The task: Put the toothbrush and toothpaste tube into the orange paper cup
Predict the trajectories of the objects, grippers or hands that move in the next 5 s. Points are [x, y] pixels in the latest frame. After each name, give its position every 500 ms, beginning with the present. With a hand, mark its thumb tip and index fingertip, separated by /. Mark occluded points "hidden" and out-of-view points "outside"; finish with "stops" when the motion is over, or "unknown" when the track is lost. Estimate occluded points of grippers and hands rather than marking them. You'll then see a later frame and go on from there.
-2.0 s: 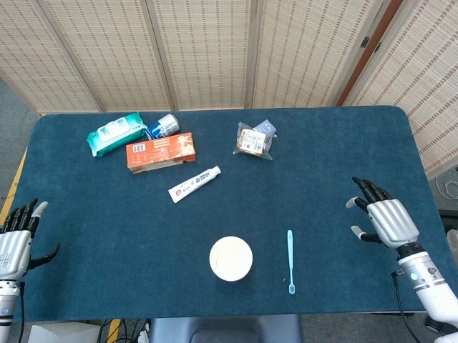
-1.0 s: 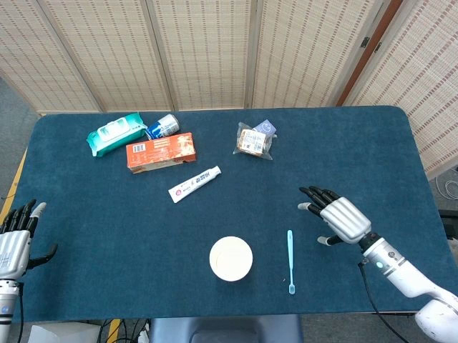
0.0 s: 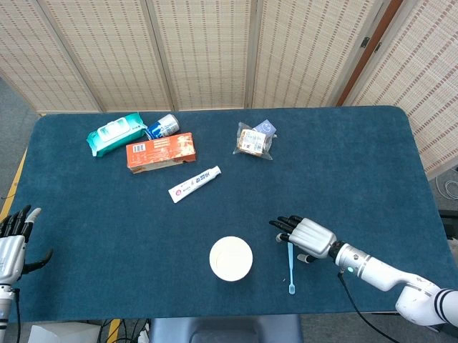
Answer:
right robot hand: [298, 257]/[278, 240] [300, 260]/[281, 246] [297, 261]/[281, 249] [295, 262]/[280, 252] [295, 263]/[281, 253] [295, 264]/[283, 254] [294, 263]/[285, 256] [294, 263]/[287, 257] [294, 263]/[288, 257] [295, 262]/[289, 256] [296, 256]/[291, 248]

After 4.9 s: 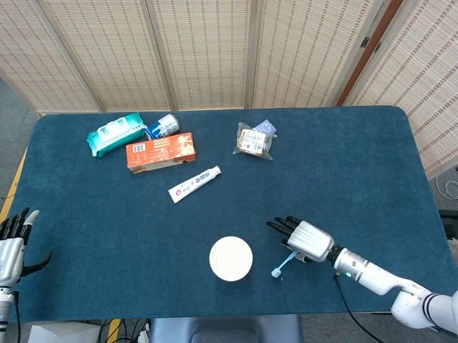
light blue toothbrush: [294, 254] [294, 250] [288, 246] [266, 242] [238, 250] [222, 260] [221, 265] [225, 271] [223, 267] stops
left robot hand: [52, 252]/[38, 212] [53, 251]/[40, 210] [52, 250]/[39, 209] [48, 250]/[35, 209] [41, 252]/[27, 211] [35, 254]/[19, 213] [32, 256]/[16, 214] [36, 252]/[21, 211] [49, 239]/[39, 200] [84, 231]/[80, 189] [117, 219]/[117, 188]
right robot hand: [296, 257]/[291, 249] [297, 252]/[293, 245] [291, 248]/[288, 240] [266, 247]/[264, 239] [238, 255]/[236, 247] [222, 264]/[219, 256] [217, 270]/[204, 254] [230, 261]/[213, 240] [266, 229]/[253, 204] [328, 204]/[321, 177] [363, 196]/[361, 166]

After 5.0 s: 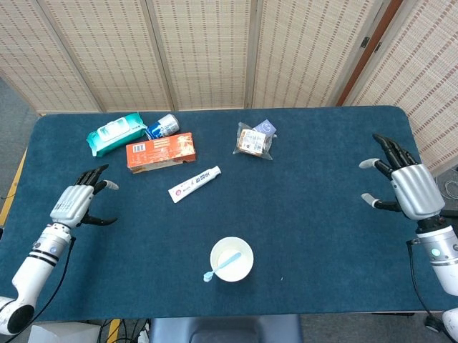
left robot hand: [117, 219]/[117, 188] [141, 204]/[142, 179] [164, 196]/[165, 174] [177, 193]/[178, 173] [184, 195]/[183, 177] [188, 195]/[187, 179] [190, 194]/[189, 176] [187, 189]/[186, 171] [193, 190]/[192, 172] [195, 195]/[197, 161] [191, 194]/[193, 154]
right robot hand: [363, 196]/[361, 166] [372, 192]/[373, 162] [381, 190]/[382, 161] [385, 191]/[388, 162] [387, 193]/[390, 164] [389, 194]/[392, 165] [388, 194]/[392, 166] [389, 196]/[392, 167] stops

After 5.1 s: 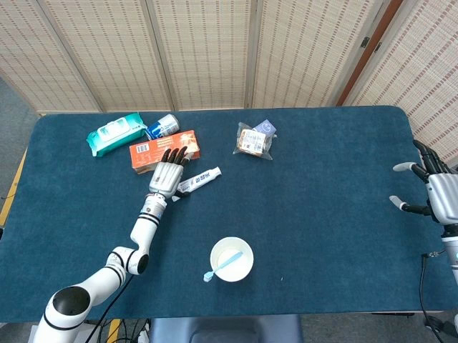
left robot hand: [190, 194]/[192, 154] [185, 191]/[188, 152] [183, 188]/[186, 148] [194, 194]/[193, 173] [198, 193]/[195, 175] [200, 191]/[198, 174] [198, 191]/[197, 173] [198, 190]/[196, 175] [198, 188]/[196, 176] [199, 188]/[198, 177] [203, 194]/[202, 181]
right robot hand: [391, 197]/[394, 169] [390, 198]/[394, 169] [391, 198]/[395, 169] [392, 202]/[396, 172] [393, 203]/[397, 174] [395, 204]/[399, 175] [397, 204]/[401, 176] [396, 205]/[401, 176] [396, 205]/[400, 177] [394, 204]/[399, 176] [391, 204]/[394, 176]

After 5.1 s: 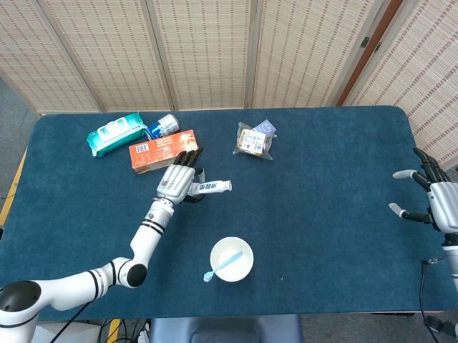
white toothpaste tube: [202, 189] [203, 202] [215, 223] [230, 232] [240, 231] [242, 234] [239, 238] [237, 244] [237, 248] [236, 252] [233, 253]
left robot hand: [204, 195]/[203, 182] [204, 209]/[201, 195] [217, 230]/[215, 215] [231, 240]/[229, 224] [241, 238]/[239, 223] [244, 240]/[241, 224] [241, 244]/[238, 228] [239, 251]/[236, 234] [239, 254]/[236, 237] [238, 258]/[235, 240] [238, 259]/[238, 241]
right robot hand: [390, 204]/[394, 176] [388, 205]/[391, 175] [390, 211]/[395, 180] [393, 214]/[398, 183] [398, 215]/[403, 185] [402, 218]/[408, 188] stops

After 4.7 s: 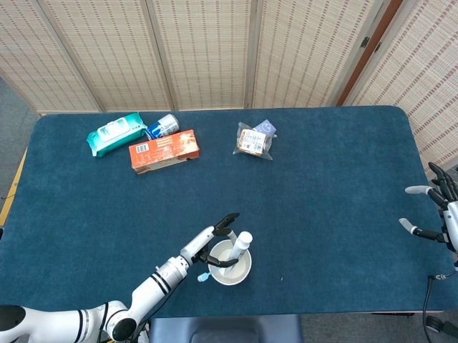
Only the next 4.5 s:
white toothpaste tube: [235, 254] [232, 253] [229, 252] [228, 252] stops
left robot hand: [238, 260]/[235, 243] [238, 259]/[241, 239] [237, 258]/[245, 232] [234, 256]/[240, 216] [225, 250]/[230, 208] [214, 246]/[218, 203] [197, 243]/[200, 199] [161, 233]/[162, 189] [106, 224]/[98, 182] [76, 223]/[60, 182]
right robot hand: [400, 219]/[406, 190] [400, 219]/[406, 190] [399, 219]/[406, 189] [398, 219]/[404, 189] [396, 218]/[401, 188] [394, 216]/[400, 187] [391, 215]/[396, 185] [394, 213]/[398, 183] [393, 213]/[397, 183] [390, 219]/[394, 190]

